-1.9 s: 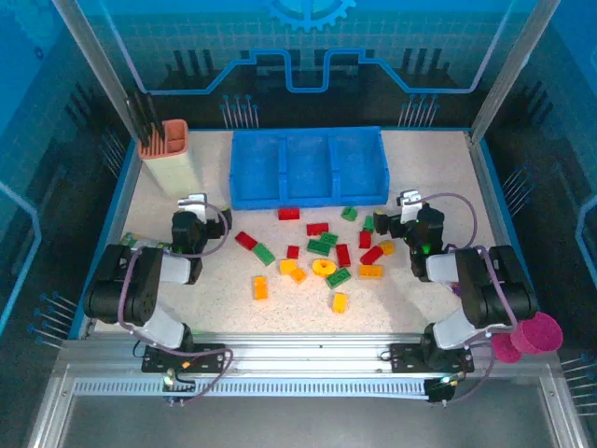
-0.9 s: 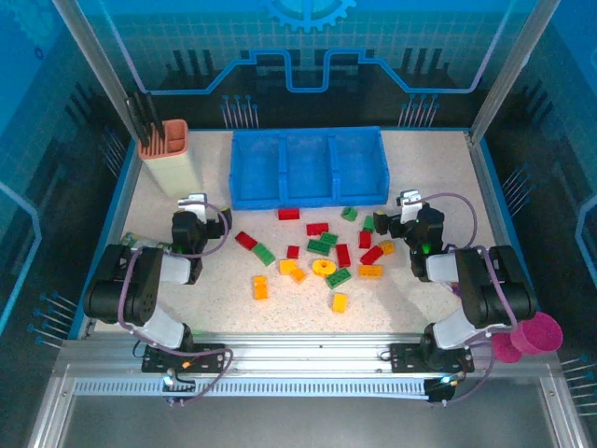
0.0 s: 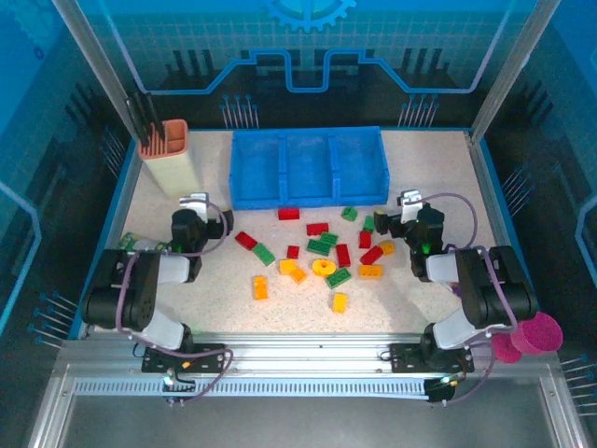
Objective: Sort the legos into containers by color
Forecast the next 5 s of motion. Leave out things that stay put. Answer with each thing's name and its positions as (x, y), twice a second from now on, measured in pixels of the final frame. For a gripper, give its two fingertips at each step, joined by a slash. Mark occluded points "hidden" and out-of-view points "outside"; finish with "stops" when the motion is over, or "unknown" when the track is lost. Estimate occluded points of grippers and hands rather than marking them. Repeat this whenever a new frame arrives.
small green lego brick: (368, 224) (368, 224) (368, 224) (368, 224) (377, 221) hidden (358, 172) (357, 173) hidden hidden hidden
robot's left gripper: (194, 209)/(225, 209) (174, 119)/(215, 120) (198, 169)/(233, 172) (201, 176)/(235, 179) stops
robot's right gripper: (380, 210)/(411, 204) (372, 190)/(403, 194) (365, 217)/(391, 225) (362, 220)/(379, 224) (371, 224)/(380, 225) (363, 158)/(373, 157) (353, 168)/(362, 167) (353, 169)/(367, 168) (343, 188)/(367, 187) (338, 209)/(362, 209) (340, 216)/(360, 216)

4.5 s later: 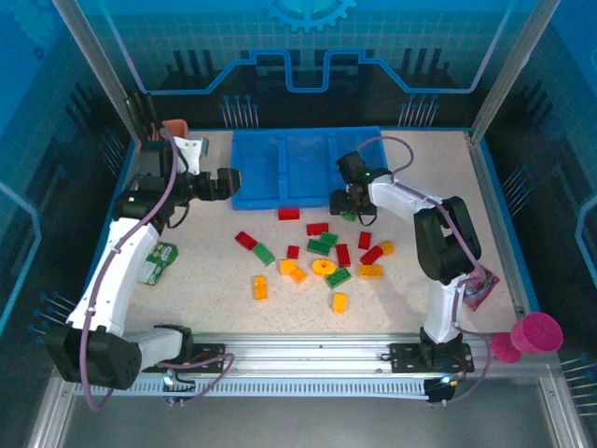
small green lego brick: (349, 214) hidden hidden hidden (358, 171) (359, 171) (359, 170) (359, 169) hidden hidden hidden
short red lego brick: (365, 240) (365, 240) (365, 240) (365, 240) (365, 240) (365, 240) (365, 240) (362, 235) (355, 221) (347, 207) (313, 179)
robot's right gripper: (338, 209)/(362, 209) (341, 216)/(360, 216) (345, 217)/(358, 217) (350, 185)/(363, 185) (356, 170)/(368, 169) (351, 170)/(369, 170) (352, 191)/(375, 191) (355, 232)/(377, 233) (357, 240)/(370, 241) (343, 205)/(353, 203) (310, 169)/(319, 166)

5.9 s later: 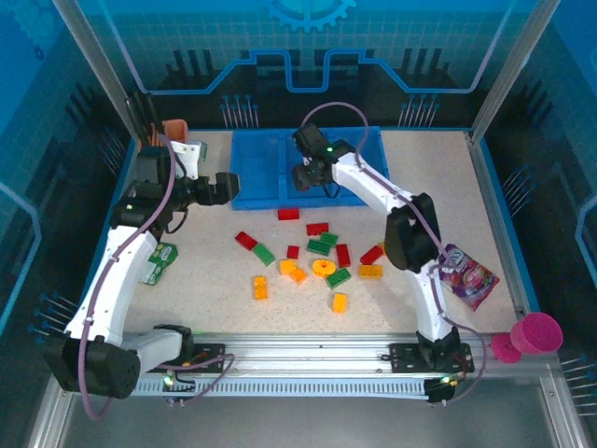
long red lego brick: (317, 229) (317, 229) (317, 229) (317, 229) (310, 184) (307, 169) (307, 175) stops
robot's left gripper: (203, 178)/(235, 180) (202, 177)/(234, 179) (202, 177)/(234, 179) (201, 177)/(233, 179) (201, 176)/(233, 179) (197, 176)/(231, 179) (196, 177)/(229, 179) stops
robot's right gripper: (301, 181)/(322, 175) (304, 219)/(331, 215) (302, 233)/(331, 227) (310, 232)/(328, 228) (298, 174)/(317, 169) (296, 172)/(314, 168) (296, 176)/(315, 172) (296, 176)/(318, 172) (282, 207)/(313, 203) (274, 224)/(304, 218) (277, 217)/(300, 214)

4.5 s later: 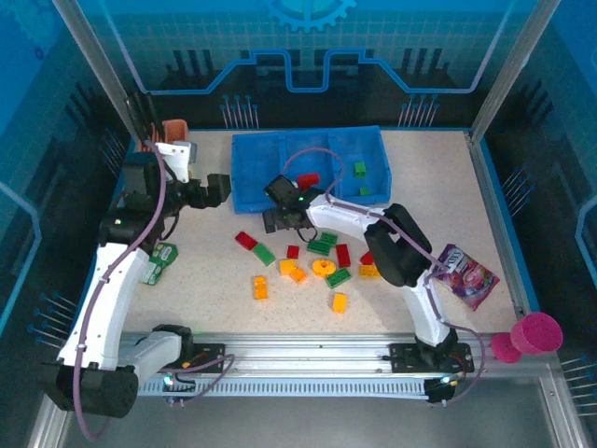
long red lego brick: (288, 216) hidden hidden hidden hidden (305, 168) stops
robot's right gripper: (273, 223)/(304, 218) (278, 217)/(300, 214) (286, 218)/(303, 214) (295, 167)/(313, 164) (296, 167)/(315, 163) (294, 163)/(316, 160) (303, 170)/(328, 165) (365, 211)/(392, 211) (381, 237)/(407, 248) (375, 242)/(398, 252) (383, 245)/(396, 250)

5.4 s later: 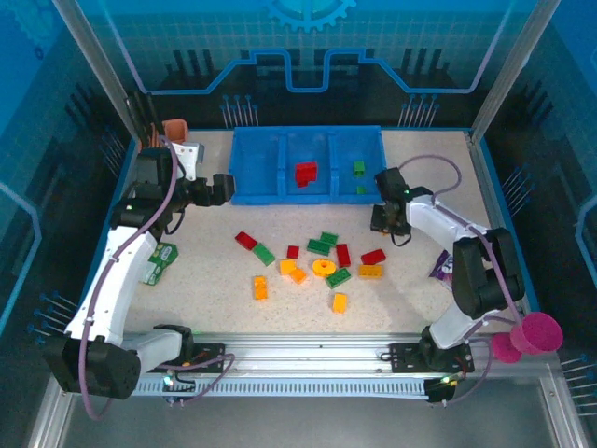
small orange lego brick: (384, 229) hidden hidden hidden (251, 191) stops
long red lego brick: (342, 255) (342, 255) (342, 255) (342, 255) (342, 255) (342, 255) (342, 255) (341, 234) (339, 208) (329, 191) (316, 174)
robot's right gripper: (378, 226)/(391, 228) (318, 165)/(329, 162) (266, 159)/(275, 153) (251, 179)/(261, 167) (254, 183)/(267, 168) (333, 202)/(358, 191) (335, 242)/(359, 239) (335, 255)/(352, 253) (337, 225)/(347, 223) (312, 164)/(321, 161) (301, 160)/(309, 157)

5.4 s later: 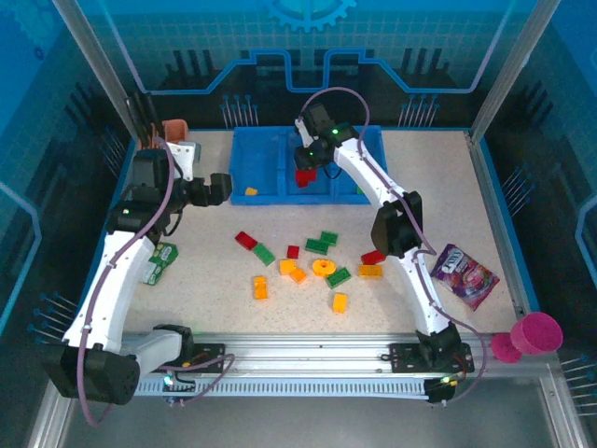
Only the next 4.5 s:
long red lego brick: (373, 257) (373, 257) (373, 257) (373, 257) (373, 257) (374, 258) (361, 237) (336, 196) (311, 156) (309, 158)
robot's right gripper: (300, 164)/(309, 162) (297, 161)/(310, 157) (311, 161)/(328, 155) (354, 228)/(386, 220) (358, 254)/(390, 249) (362, 260)/(388, 258) (363, 251)/(383, 249) (327, 150)/(346, 147) (301, 152)/(319, 148) (298, 156)/(316, 153)

